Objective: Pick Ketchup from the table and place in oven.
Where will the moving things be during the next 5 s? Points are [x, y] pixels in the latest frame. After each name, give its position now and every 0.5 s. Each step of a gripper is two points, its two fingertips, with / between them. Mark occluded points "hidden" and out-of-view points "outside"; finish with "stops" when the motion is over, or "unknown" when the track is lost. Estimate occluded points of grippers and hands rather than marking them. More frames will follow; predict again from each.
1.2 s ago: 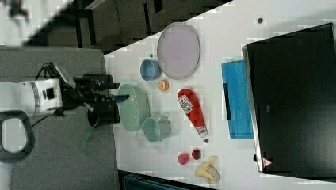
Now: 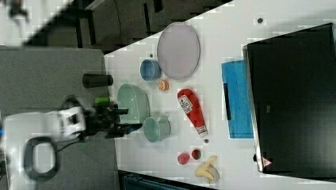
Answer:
red ketchup bottle: [192, 110] [192, 110] [192, 111] [190, 110] [183, 103] [183, 104] [191, 111] [212, 126] [216, 129] stops
robot gripper: [142, 125]/[129, 111] [166, 115]/[155, 110] [189, 109]/[179, 110] [203, 113]/[192, 114] [196, 110]/[187, 111] [173, 112]/[164, 113] [169, 113]/[160, 114] [197, 112]/[186, 112] [221, 107]/[211, 107] [245, 101]/[235, 101] [257, 96]/[247, 97]

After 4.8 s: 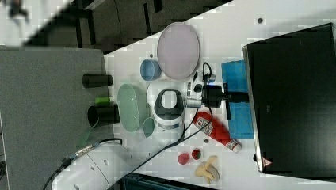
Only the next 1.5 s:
robot gripper: [260, 98]/[250, 98] [252, 94]/[243, 94] [215, 92]/[205, 86] [163, 91]/[149, 76]

